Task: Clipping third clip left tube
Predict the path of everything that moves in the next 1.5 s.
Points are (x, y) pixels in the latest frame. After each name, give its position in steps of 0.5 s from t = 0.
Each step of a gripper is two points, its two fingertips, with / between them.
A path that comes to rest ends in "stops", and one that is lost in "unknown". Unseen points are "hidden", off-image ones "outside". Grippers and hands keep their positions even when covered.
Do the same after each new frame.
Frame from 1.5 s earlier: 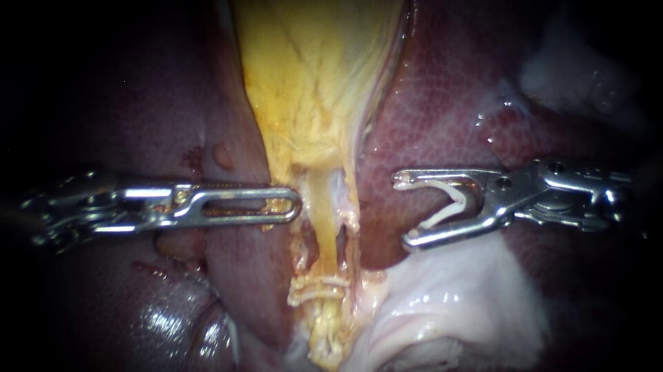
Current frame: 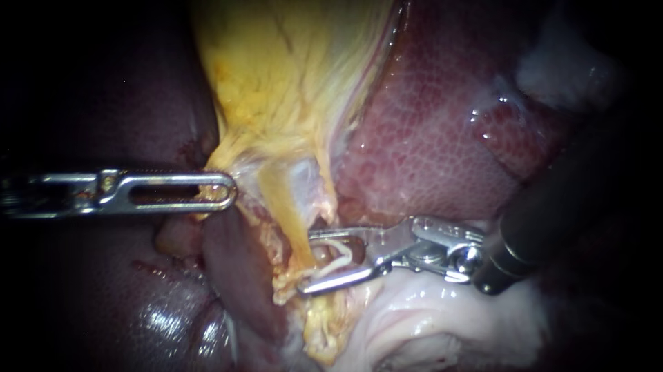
white surgical clip: (323, 260) (309, 267) (295, 256) (287, 250)
right gripper: (292, 237)/(299, 291) (281, 246)/(282, 298) (266, 244)/(266, 269) (257, 243)/(257, 251)

